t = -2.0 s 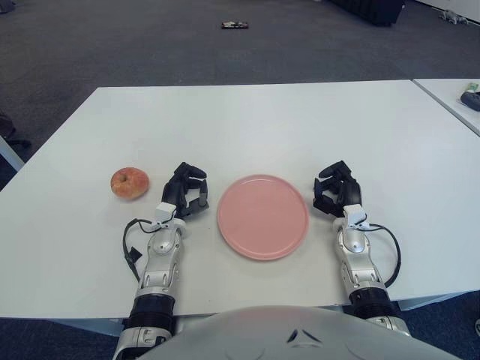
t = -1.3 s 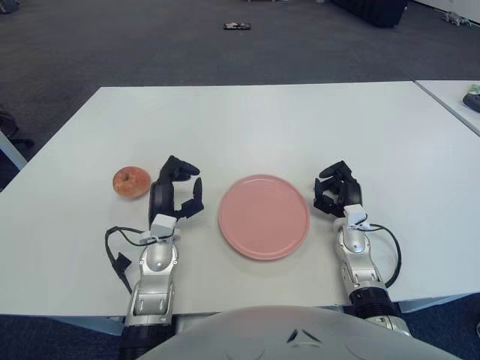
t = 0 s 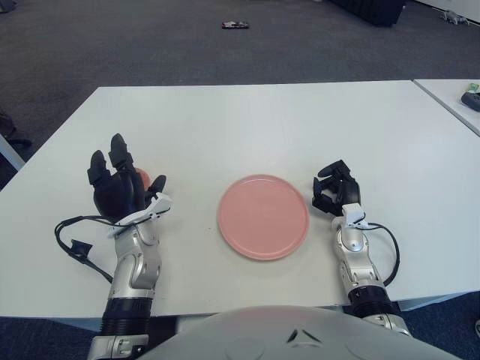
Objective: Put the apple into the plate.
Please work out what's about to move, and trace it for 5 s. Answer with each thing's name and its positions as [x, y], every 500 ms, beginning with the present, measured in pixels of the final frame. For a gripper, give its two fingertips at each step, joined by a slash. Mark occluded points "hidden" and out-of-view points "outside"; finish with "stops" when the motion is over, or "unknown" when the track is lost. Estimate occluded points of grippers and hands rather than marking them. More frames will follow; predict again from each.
red apple: [131, 183] [133, 182] [133, 179] [133, 170] [134, 167] [135, 166] [137, 165] [138, 164] [138, 164] [139, 165] [142, 166]
left gripper: [163, 176]/[118, 134] [162, 182]/[114, 136] [161, 184]/[117, 138] [158, 177]/[116, 132] [158, 174]/[118, 130] [159, 173]/[127, 133] [157, 173]/[145, 148] [156, 174]/[148, 148] [155, 175]/[149, 148] [156, 176]/[151, 149] [159, 176]/[155, 151]

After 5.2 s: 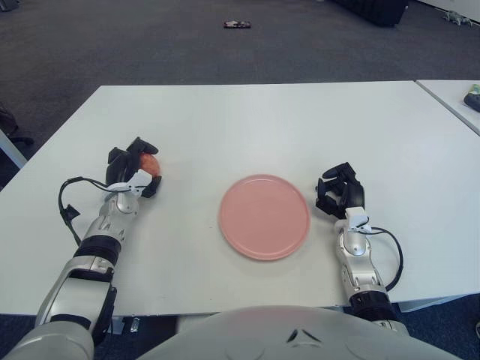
red apple: [143, 166] [157, 162] [171, 157] [185, 158] [197, 177] [198, 174] [205, 165] [209, 157] [207, 156] [202, 160] [198, 165]
left gripper: [160, 176]/[157, 151] [172, 170]/[166, 154] [184, 164]/[175, 156] [194, 159]/[185, 159] [197, 160]/[193, 165] [206, 165]/[203, 170] [225, 172]/[222, 177] [224, 173]/[225, 173] [213, 171]/[221, 155] [210, 166]/[216, 133] [207, 160]/[211, 112]

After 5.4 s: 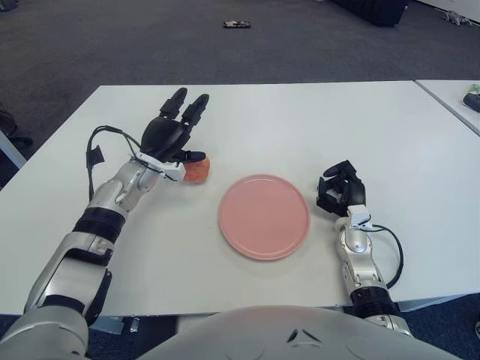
red apple: [194, 168] [195, 163] [199, 166] [196, 169] [196, 170] [195, 170] [201, 167] [207, 163] [210, 161] stops
left gripper: [205, 156]/[207, 95] [207, 160]/[216, 108] [205, 168]/[218, 126] [199, 180]/[217, 147] [198, 178]/[214, 148] [197, 177]/[211, 149] [203, 178]/[219, 145] [209, 178]/[226, 141] [212, 179]/[233, 139] [210, 182]/[236, 140] [211, 182]/[235, 145]

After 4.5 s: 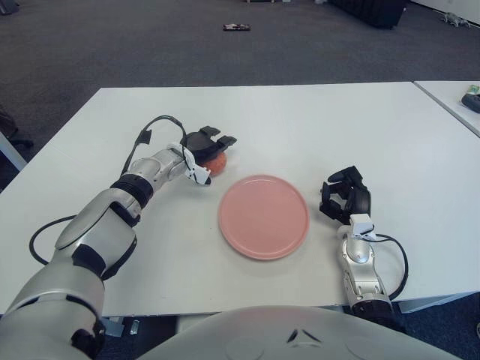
red apple: [211, 162] [211, 162] [211, 161] [210, 162] [210, 162] [210, 162] [209, 161] [206, 161] stops
left gripper: [210, 182]/[236, 140] [211, 182]/[235, 145] [215, 178]/[227, 154] [215, 177]/[227, 154] [215, 176]/[228, 155] [214, 175]/[228, 155] [214, 174]/[227, 154] [218, 167]/[230, 152] [223, 159]/[235, 149] [226, 160]/[240, 153] [228, 167]/[243, 162]

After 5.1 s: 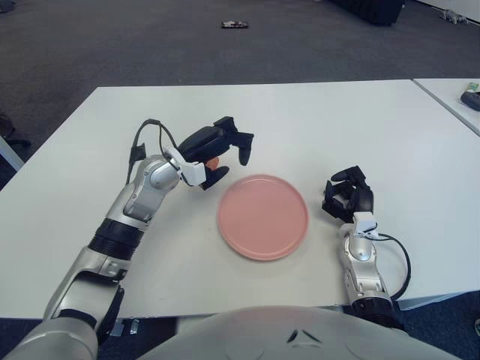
red apple: [204, 160] [212, 157] [219, 154] [219, 154] [220, 155] [222, 157] [227, 159] [219, 160] [208, 162] [204, 160] [200, 158]
left gripper: [228, 168]/[244, 164] [206, 163]/[225, 141] [189, 160]/[212, 124] [191, 168]/[216, 129] [194, 175]/[220, 133] [203, 171]/[225, 127] [217, 158]/[231, 112] [225, 155]/[239, 110] [229, 157]/[242, 113] [228, 166]/[243, 125] [220, 171]/[237, 129]

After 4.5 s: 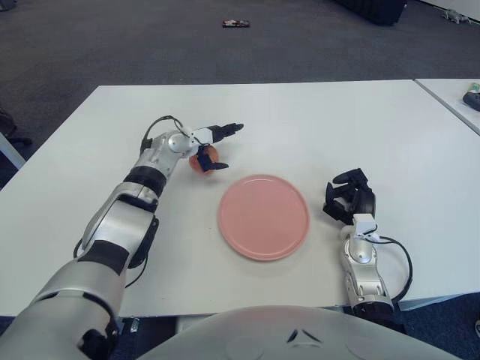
red apple: [204, 160] [200, 158] [197, 157] [192, 157] [187, 157] [183, 157] [181, 157] [178, 156] [175, 155] stops
left gripper: [228, 166]/[243, 125] [220, 171]/[237, 129] [213, 175]/[231, 133] [206, 175]/[223, 133] [199, 175]/[215, 133] [192, 175]/[209, 133] [186, 174]/[205, 136] [179, 172]/[198, 141] [173, 169]/[192, 149] [172, 169]/[191, 147] [173, 168]/[190, 146]

